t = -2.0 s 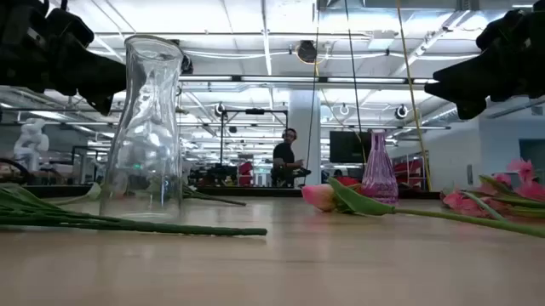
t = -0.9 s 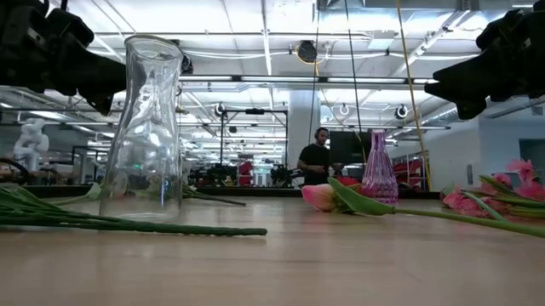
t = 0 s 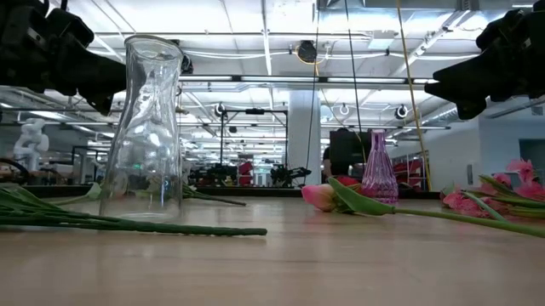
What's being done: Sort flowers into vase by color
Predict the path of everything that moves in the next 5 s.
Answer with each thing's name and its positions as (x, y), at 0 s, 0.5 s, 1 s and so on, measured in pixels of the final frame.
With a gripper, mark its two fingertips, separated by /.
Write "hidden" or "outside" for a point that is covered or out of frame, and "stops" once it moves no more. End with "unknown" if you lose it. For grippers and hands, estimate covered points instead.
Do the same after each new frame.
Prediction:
robot's left gripper: (137, 80)/(128, 71) (137, 80)/(128, 71) (137, 80)/(128, 71) (137, 78)/(129, 69) (144, 52)/(139, 40) (158, 96)/(160, 86) (191, 93)/(198, 85) (190, 131)/(201, 126) (191, 154)/(207, 148) (177, 162)/(204, 152) (167, 188)/(195, 182)

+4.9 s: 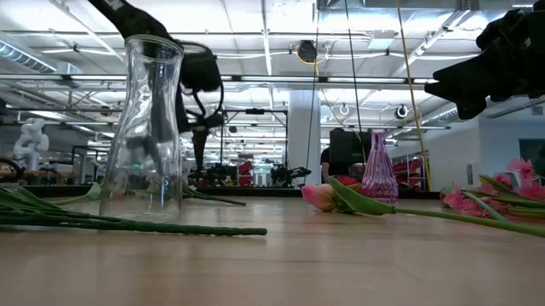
white flower bunch: (181, 190) (181, 190) (186, 190) (203, 164) (232, 101) (262, 38) hidden hidden hidden (140, 9) (154, 27)
robot's left gripper: (171, 179)/(198, 172) (165, 203)/(193, 198) (178, 202)/(194, 198) (208, 191)/(210, 190) (257, 90)/(258, 89) (279, 37)/(279, 36) outside outside outside outside outside

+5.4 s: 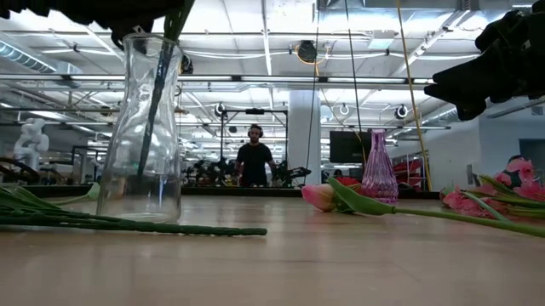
robot's left gripper: outside (179, 9)/outside outside outside (152, 50)/(145, 34) (172, 70)/(172, 61) (173, 70)/(173, 62) (174, 71)/(174, 63) (174, 71)/(174, 63) (167, 82)/(167, 76) (167, 83)/(165, 79)
robot's right gripper: (432, 80)/(424, 91) (432, 80)/(424, 91) (432, 80)/(424, 91) (432, 80)/(424, 91) (432, 80)/(424, 91) (432, 80)/(424, 91) (432, 80)/(424, 91) (431, 69)/(423, 82) (411, 93)/(415, 101) (446, 147)/(466, 152) (443, 179)/(465, 181)

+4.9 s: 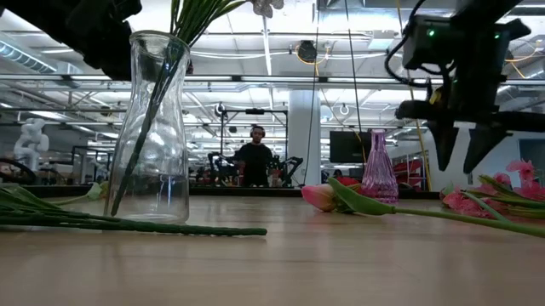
small dark pink tulip: (450, 197) (451, 199) (447, 181) (437, 137) (424, 86) (396, 52) (381, 55) (375, 82) (375, 107) (373, 119) (371, 125)
pink flower bunch: (506, 196) (508, 197) (516, 195) (520, 194) stops
robot's right gripper: (443, 172)/(465, 175) (440, 201)/(453, 201) (440, 197)/(442, 197) (419, 127)/(420, 127) (400, 60)/(400, 60) (386, 16)/(386, 17) (372, 25)/(372, 25) (361, 53)/(361, 53) (367, 80)/(367, 80) (364, 84)/(366, 87) (367, 86)/(374, 92)

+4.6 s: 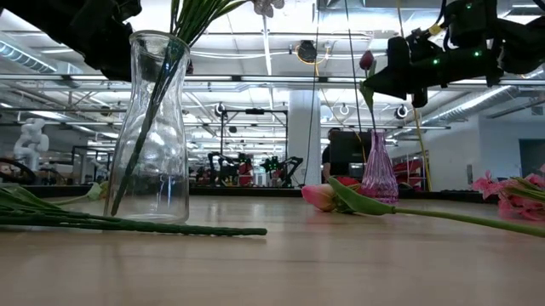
white tulip: (78, 198) (78, 198) (78, 198) (78, 198) (78, 198) (78, 198) (78, 198) (78, 198) (78, 198) (78, 198) (87, 191)
robot's left gripper: (167, 83)/(167, 78) (167, 83)/(167, 78) (167, 83)/(167, 78) (167, 84)/(169, 77) (165, 87)/(171, 74) (144, 120)/(157, 109) (95, 146)/(113, 143) (78, 178)/(97, 179) (83, 193)/(101, 195) (82, 202)/(98, 203) (107, 195)/(109, 195)
robot's right gripper: (363, 84)/(366, 88) (372, 82)/(379, 88) (405, 88)/(415, 96) (447, 110)/(459, 115) (464, 115)/(474, 118) (464, 115)/(473, 118) (454, 116)/(463, 119) (450, 122)/(460, 124) (450, 117)/(460, 120) (463, 106)/(470, 110) (504, 108)/(503, 113)

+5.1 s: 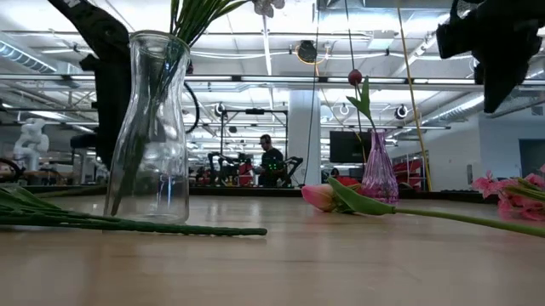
white tulip: (89, 189) hidden hidden (136, 7) (161, 11) (167, 27) (166, 37) (162, 51) stops
robot's left gripper: (123, 185)/(124, 185) (183, 73)/(183, 73) outside outside outside outside outside outside outside (114, 32)/(106, 12) (59, 77)/(46, 59)
robot's right gripper: (490, 108)/(490, 113) (476, 108)/(469, 114) (510, 124)/(497, 131) (533, 118)/(516, 127) (531, 113)/(513, 122) (530, 110)/(512, 120) (530, 110)/(511, 119) (529, 108)/(510, 118) (528, 108)/(511, 118) (477, 71)/(470, 86) (434, 83)/(438, 97)

